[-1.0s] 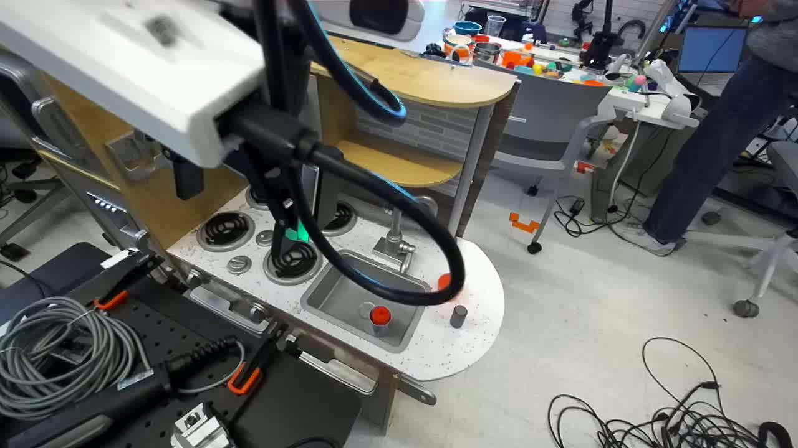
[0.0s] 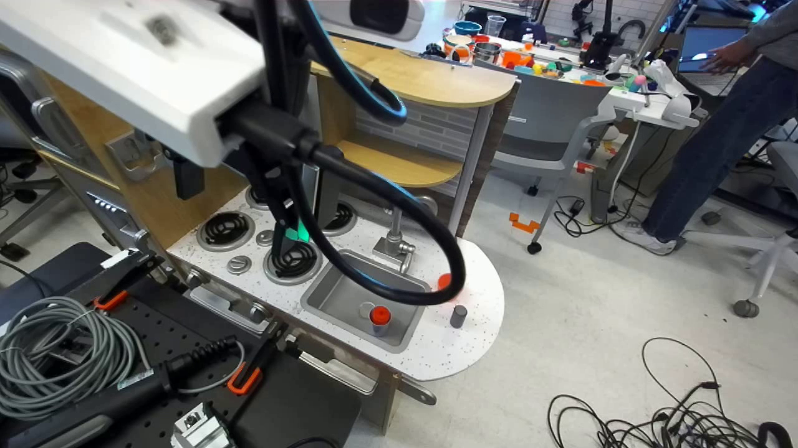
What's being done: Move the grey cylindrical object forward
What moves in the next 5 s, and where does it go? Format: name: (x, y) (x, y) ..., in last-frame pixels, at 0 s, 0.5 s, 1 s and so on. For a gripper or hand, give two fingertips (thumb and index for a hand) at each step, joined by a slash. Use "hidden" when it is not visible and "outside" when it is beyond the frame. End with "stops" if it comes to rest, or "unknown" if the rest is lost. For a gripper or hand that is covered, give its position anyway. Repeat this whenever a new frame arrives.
person's hand: (707, 55)/(700, 67) (688, 82)/(683, 90) (683, 81)/(680, 91) (722, 73)/(724, 81) outside outside outside (781, 91)/(776, 105) outside outside outside
gripper: (282, 251)/(198, 200) (282, 251)/(198, 200) (300, 262)/(225, 221) (374, 291)/(314, 262) (408, 322)/(356, 292) (465, 335)/(412, 310) (495, 340)/(445, 317) (498, 324)/(452, 307) (489, 320)/(446, 305) (488, 323)/(446, 309) (475, 325)/(453, 318)

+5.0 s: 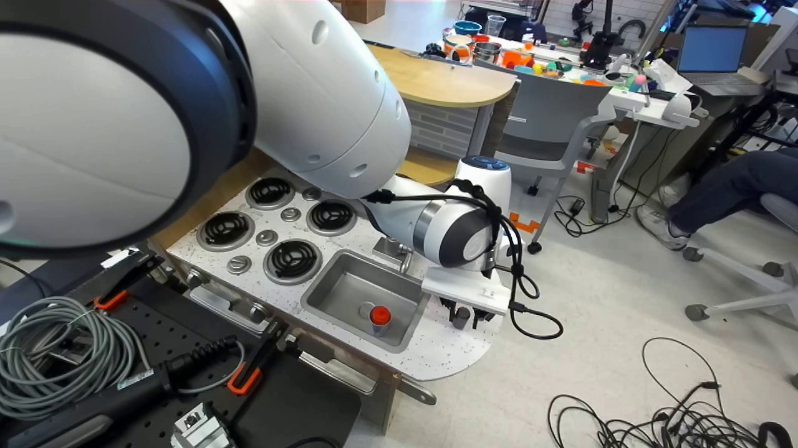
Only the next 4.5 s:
grey cylinder: (460, 317) (462, 321) (445, 353) (426, 351) (407, 348) (414, 353) (422, 358) (422, 353) stops
gripper: (475, 325)/(453, 318) (470, 324)/(456, 321) (454, 359)/(438, 355) (430, 374)/(414, 371) (417, 353)/(401, 352) (427, 357)/(411, 358) (432, 363)/(417, 363) (431, 352)/(416, 353) (433, 354)/(401, 352) (443, 340)/(396, 329)

